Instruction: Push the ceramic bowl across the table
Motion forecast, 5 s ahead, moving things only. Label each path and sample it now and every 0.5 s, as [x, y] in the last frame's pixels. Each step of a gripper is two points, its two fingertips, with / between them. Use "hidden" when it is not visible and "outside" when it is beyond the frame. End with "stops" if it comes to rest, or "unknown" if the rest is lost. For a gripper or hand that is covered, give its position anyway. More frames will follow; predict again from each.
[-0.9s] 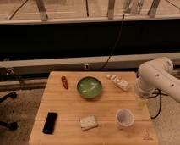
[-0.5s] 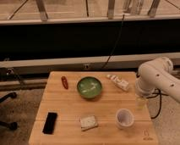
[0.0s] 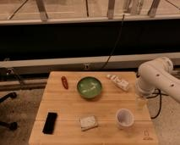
robot's right gripper: [138, 107]/[132, 86] [138, 107]/[132, 86] [134, 104]/[128, 84] [132, 103]/[126, 84] [131, 102]/[124, 84] [129, 101]/[122, 83] [126, 97]/[122, 87] [123, 93]/[122, 91] [120, 94]/[119, 93] [118, 96]/[117, 94] [115, 98]/[114, 96]

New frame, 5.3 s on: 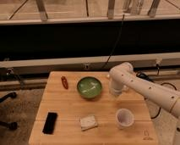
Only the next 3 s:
robot's right gripper: [112, 98]/[111, 97] [108, 98]/[107, 97] [101, 99]/[100, 97] [98, 98]/[97, 97] [96, 98]/[94, 97] [93, 98]/[91, 97] [88, 99]/[86, 98]

